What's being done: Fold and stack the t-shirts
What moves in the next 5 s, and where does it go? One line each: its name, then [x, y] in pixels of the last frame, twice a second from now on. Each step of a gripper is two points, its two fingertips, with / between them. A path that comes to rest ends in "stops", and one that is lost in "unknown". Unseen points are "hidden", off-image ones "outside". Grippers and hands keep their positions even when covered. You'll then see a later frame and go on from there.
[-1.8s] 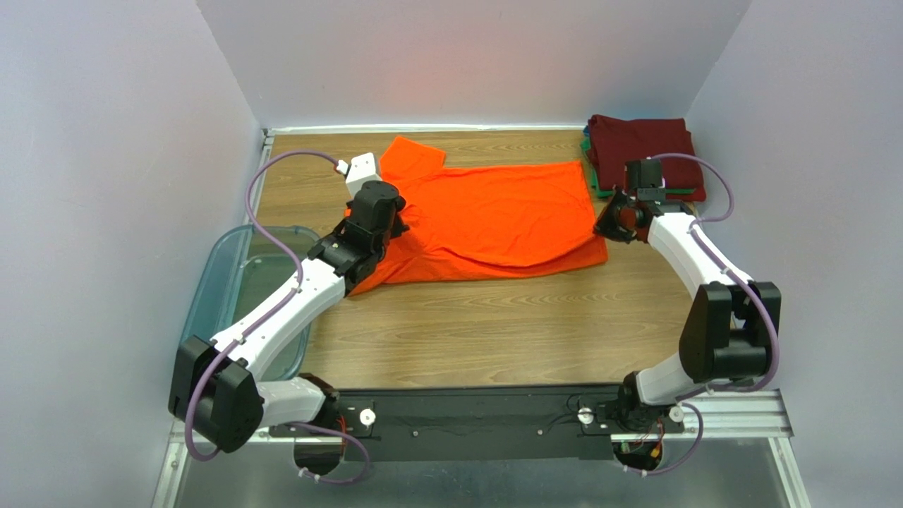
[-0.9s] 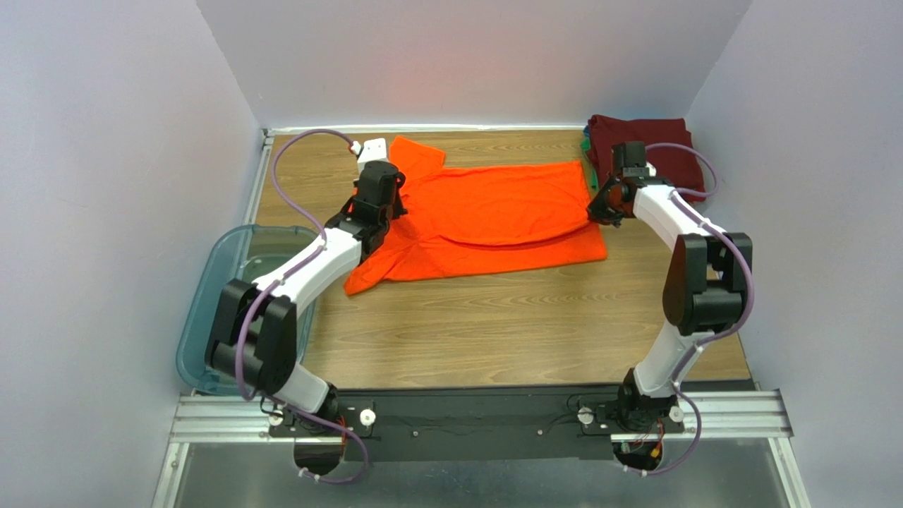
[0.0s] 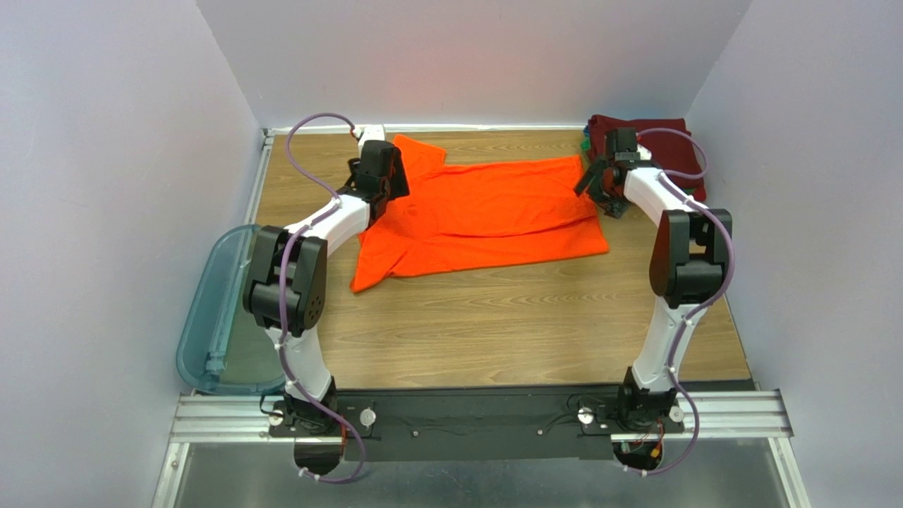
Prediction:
orange t-shirt: [474, 214] [474, 214] [473, 214] [472, 214] [467, 216] [463, 222] [468, 244] [474, 267] [474, 267] [473, 268] [476, 280]
left gripper: [378, 203]/[408, 193] [389, 227]/[418, 217] [391, 251]/[418, 241] [386, 264]/[413, 253] [380, 267]/[407, 256] [376, 270]/[403, 259] [375, 285]/[401, 273] [382, 301]/[408, 286] [403, 279]/[426, 266] [414, 286]/[437, 273] [415, 307]/[439, 292]
right gripper: [576, 192]/[605, 213] [548, 211]/[581, 229] [529, 215]/[563, 232] [524, 200]/[558, 217] [531, 203]/[564, 221] [539, 228]/[574, 246] [551, 263]/[586, 283] [562, 288]/[598, 310] [542, 287]/[578, 301] [534, 291]/[570, 304] [540, 303]/[576, 320]

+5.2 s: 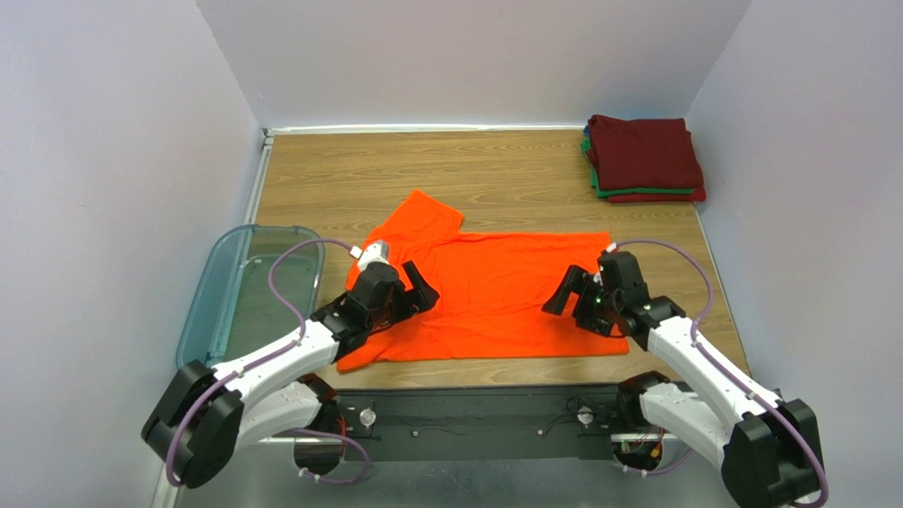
left gripper: [415, 313]/[437, 298] [405, 226]/[430, 212] [419, 175]/[444, 167] [422, 188]/[444, 185] [422, 195]/[432, 192] [420, 198]/[428, 195] [419, 201]/[425, 198] [419, 208]/[425, 206] [419, 213]/[425, 210] [418, 225]/[423, 222] [411, 254]/[415, 249]
right gripper: [543, 309]/[580, 327] [550, 251]/[584, 268] [567, 247]/[598, 264] [570, 251]/[600, 267] [570, 253]/[600, 268] [573, 253]/[601, 267] [583, 222]/[614, 242] [591, 223]/[613, 236] [600, 230]/[608, 234] stops

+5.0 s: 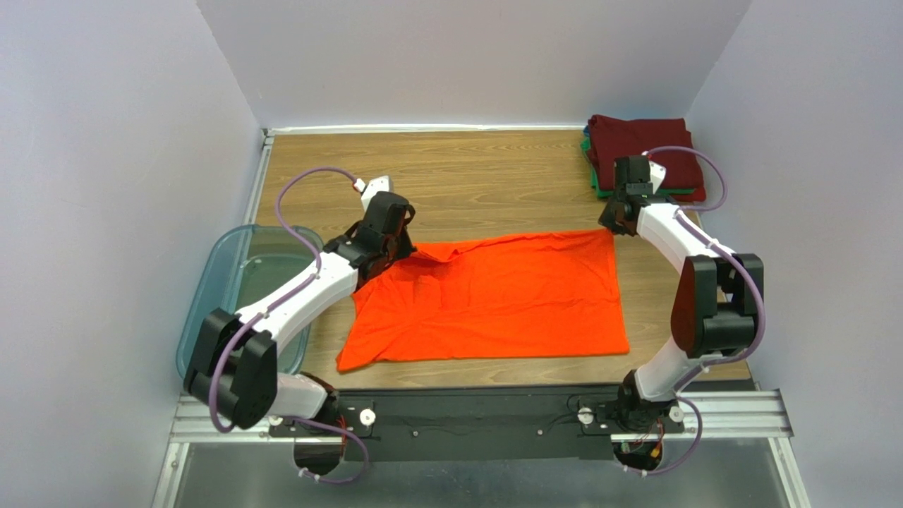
orange t-shirt: [484, 299] [485, 302] [487, 305] [487, 307] [485, 310] [484, 312] [484, 312] [482, 308] [477, 294] [469, 285] [465, 278]
left gripper: [411, 254]/[415, 250] [397, 270]/[401, 265] [387, 299]/[391, 293] [394, 315]/[398, 310] [393, 325]/[398, 319] [391, 330]/[403, 320] [395, 326]/[422, 307] [414, 304]/[438, 288] [428, 253]/[452, 241] [468, 193]/[492, 185] [478, 186]/[504, 178]
right gripper: [602, 226]/[608, 230] [604, 222]/[610, 226] [604, 222]/[610, 226] [605, 229]/[610, 233] [607, 246]/[614, 251] [601, 258]/[616, 269] [575, 251]/[606, 265] [536, 266]/[571, 277] [520, 290]/[555, 298] [483, 343]/[520, 345] [459, 355]/[496, 354]

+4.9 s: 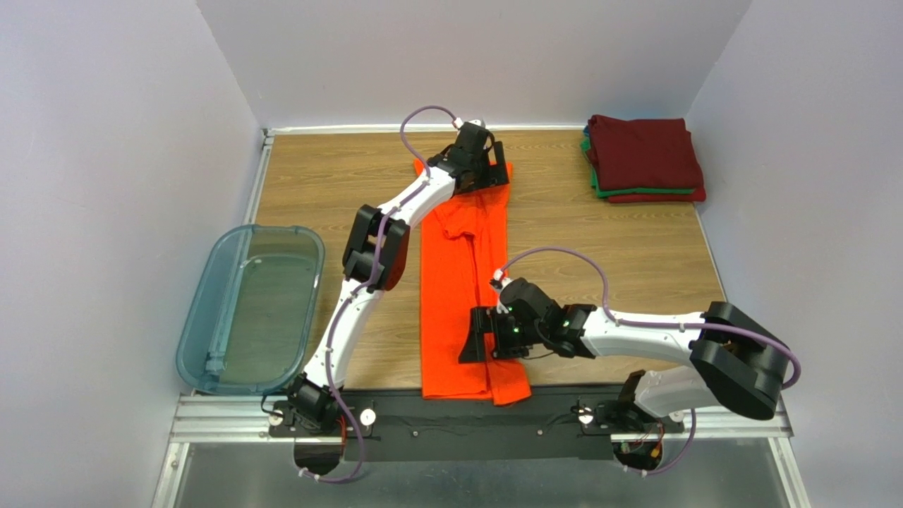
orange t-shirt: [467, 281] [460, 271] [459, 261] [459, 257] [459, 257] [459, 257] [459, 257] [459, 257] [459, 257] [455, 249] [453, 229]
left gripper: [483, 189]/[508, 182] [466, 178]/[491, 168] [462, 158]/[487, 146] [468, 158]/[490, 138] [445, 286]/[469, 271] [430, 355]/[449, 346] [428, 369]/[437, 364] [429, 371]/[435, 367] [429, 371]/[435, 367] [430, 347]/[436, 342] [423, 291]/[428, 287]
right gripper: [460, 361]/[497, 358] [457, 339]/[495, 342] [464, 322]/[498, 332] [476, 314]/[509, 329] [497, 313]/[526, 328] [507, 324]/[533, 335] [507, 336]/[533, 343] [514, 346]/[533, 352] [522, 353]/[531, 357] [510, 329]/[516, 334] [498, 278]/[503, 282]

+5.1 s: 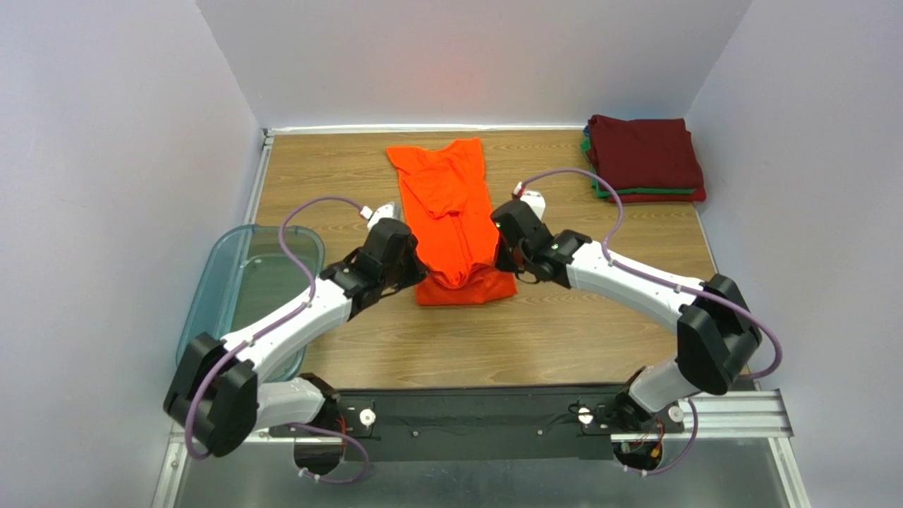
orange t-shirt: [453, 224] [450, 217] [450, 215] [450, 212] [450, 212] [450, 212] [449, 211] stops
left gripper: [420, 278]/[426, 274] [413, 251]/[419, 246] [412, 239]/[418, 235] [409, 236]/[415, 232] [405, 231]/[424, 220] [384, 253]/[401, 228] [369, 267]/[382, 235] [354, 278]/[364, 238] [359, 278]/[369, 243] [360, 277]/[370, 243] [378, 272]/[393, 244]
right gripper: [495, 265]/[501, 270] [493, 233]/[498, 237] [488, 221]/[494, 225] [488, 215]/[494, 219] [479, 206]/[500, 213] [456, 234]/[486, 234] [441, 249]/[474, 243] [434, 241]/[466, 235] [423, 224]/[455, 221] [419, 214]/[450, 213] [455, 210]/[482, 214]

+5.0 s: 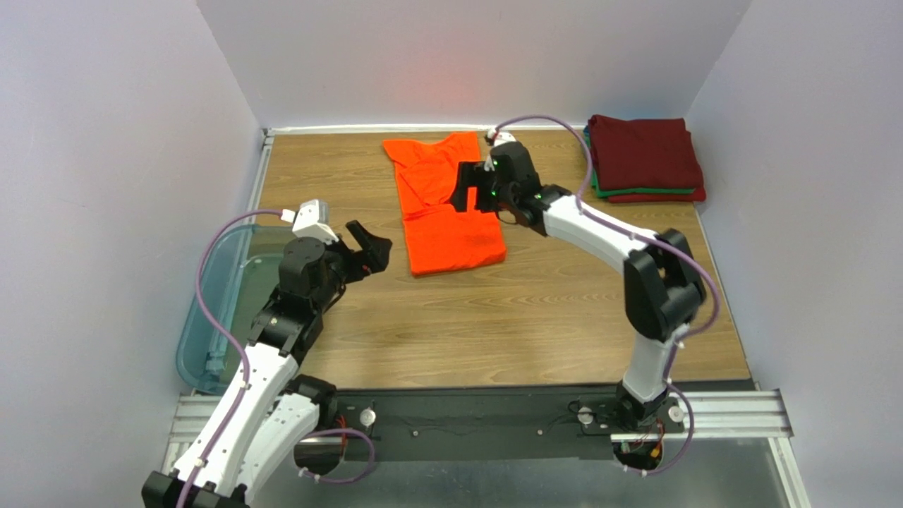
orange t-shirt: [446, 205] [446, 205] [446, 205] [446, 205] [445, 206] [447, 226] [447, 251] [444, 259] [438, 254] stops
left gripper: [377, 271]/[391, 243] [405, 286]/[427, 268] [411, 285]/[420, 275] [412, 280]/[418, 273] [411, 281]/[416, 276] [412, 288]/[416, 284] [407, 287]/[411, 283] [395, 274]/[399, 270] [381, 251]/[384, 246] [377, 225]/[380, 221] [384, 212]/[387, 208]
right gripper: [453, 207]/[480, 212] [492, 250]/[519, 258] [495, 254]/[521, 262] [492, 258]/[513, 264] [496, 262]/[507, 267] [503, 281]/[508, 284] [501, 287]/[505, 291] [491, 269]/[496, 272] [483, 242]/[487, 245] [480, 229]/[484, 232] [483, 222]/[487, 224]

